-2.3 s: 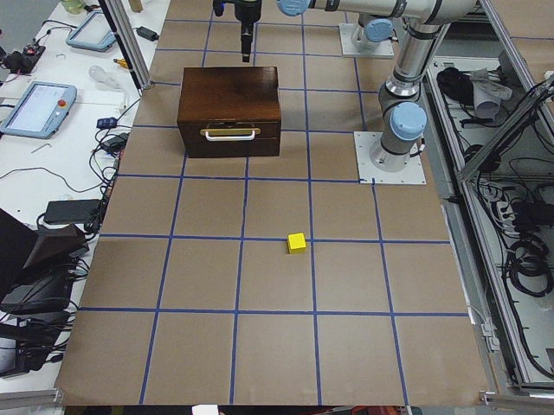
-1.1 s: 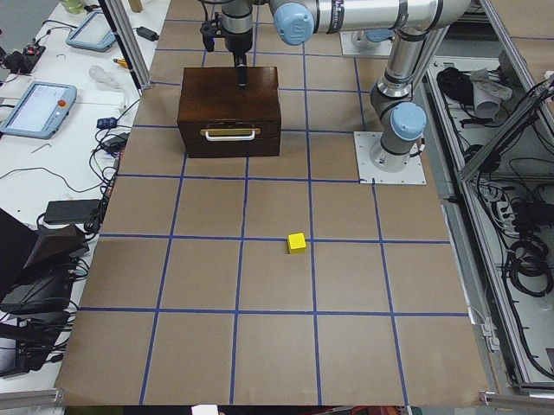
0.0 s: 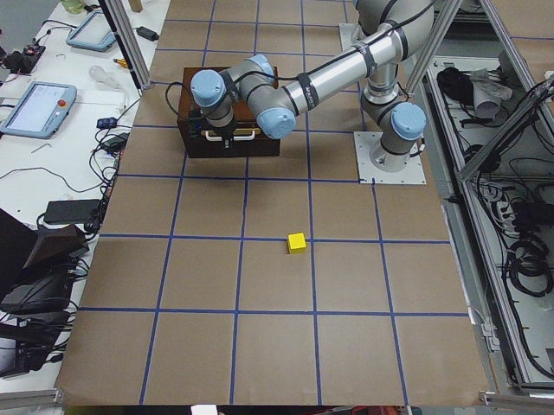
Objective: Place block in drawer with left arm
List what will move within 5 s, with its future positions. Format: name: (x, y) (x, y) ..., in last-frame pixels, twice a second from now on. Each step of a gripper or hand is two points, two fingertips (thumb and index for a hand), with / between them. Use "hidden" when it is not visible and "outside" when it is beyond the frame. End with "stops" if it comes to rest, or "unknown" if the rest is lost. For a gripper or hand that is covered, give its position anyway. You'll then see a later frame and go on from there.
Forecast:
wooden drawer with white handle: (230, 130) (230, 130) (230, 130) (230, 130) (230, 130) (230, 130) (230, 131) (230, 133) (230, 136) (231, 142) (232, 146)
robot's left gripper: (233, 154)/(231, 130) (233, 158)/(231, 135) (229, 158)/(228, 135) (230, 159)/(229, 135) (231, 161)/(230, 137) (230, 162)/(229, 138) (229, 164)/(228, 141) (229, 168)/(227, 144) (230, 173)/(228, 149) (232, 182)/(229, 158) (234, 188)/(231, 164)

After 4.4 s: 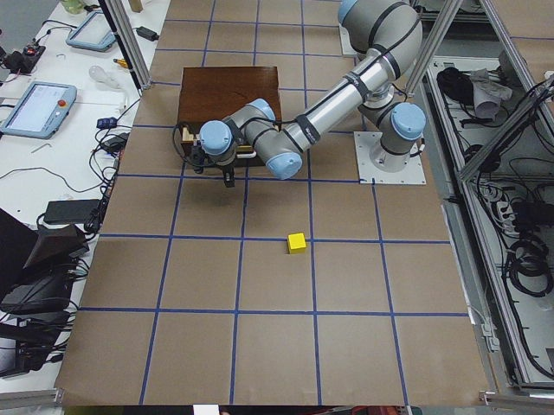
robot's left gripper: (232, 181)/(229, 157) (234, 187)/(231, 163) (235, 191)/(231, 167) (236, 195)/(233, 171) (235, 196)/(232, 171) (235, 193)/(233, 168) (247, 200)/(251, 174) (276, 215)/(288, 191) (290, 229)/(310, 212) (290, 235)/(315, 226) (289, 237)/(315, 231)

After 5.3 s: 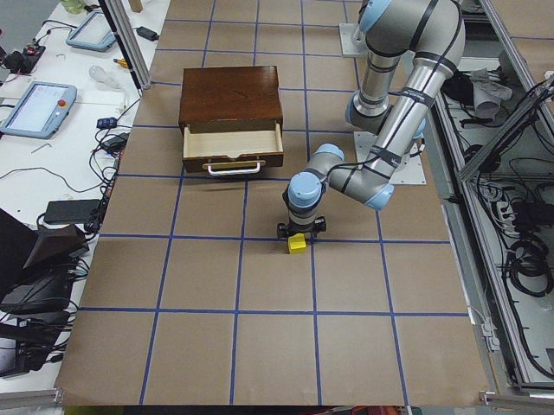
yellow block: (296, 243) (296, 243) (297, 243) (299, 244) (293, 239) (282, 230) (268, 213) (249, 178) (230, 142) (224, 136) (227, 139)
robot's left gripper: (288, 240)/(314, 235) (286, 244)/(312, 242) (286, 246)/(311, 243) (289, 247)/(310, 245) (292, 247)/(306, 246) (283, 246)/(298, 244) (256, 207)/(273, 205) (232, 151)/(248, 150) (221, 136)/(236, 135) (217, 142)/(232, 141) (222, 145)/(237, 144)

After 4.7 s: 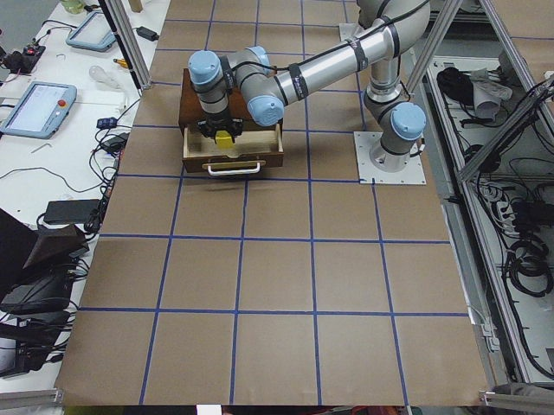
yellow block: (223, 138) (230, 140) (237, 142) (242, 144) stops
human hand: outside outside outside (488, 175)/(500, 170) (463, 93)/(470, 88) (449, 46)/(454, 41) outside outside outside outside outside
robot's left gripper: (219, 143)/(233, 142) (225, 145)/(240, 144) (235, 146)/(249, 145) (237, 147)/(251, 146) (229, 146)/(254, 144) (230, 133)/(256, 129) (235, 100)/(260, 91) (248, 76)/(267, 63) (259, 65)/(268, 49) (259, 61)/(261, 45) (254, 65)/(255, 48)

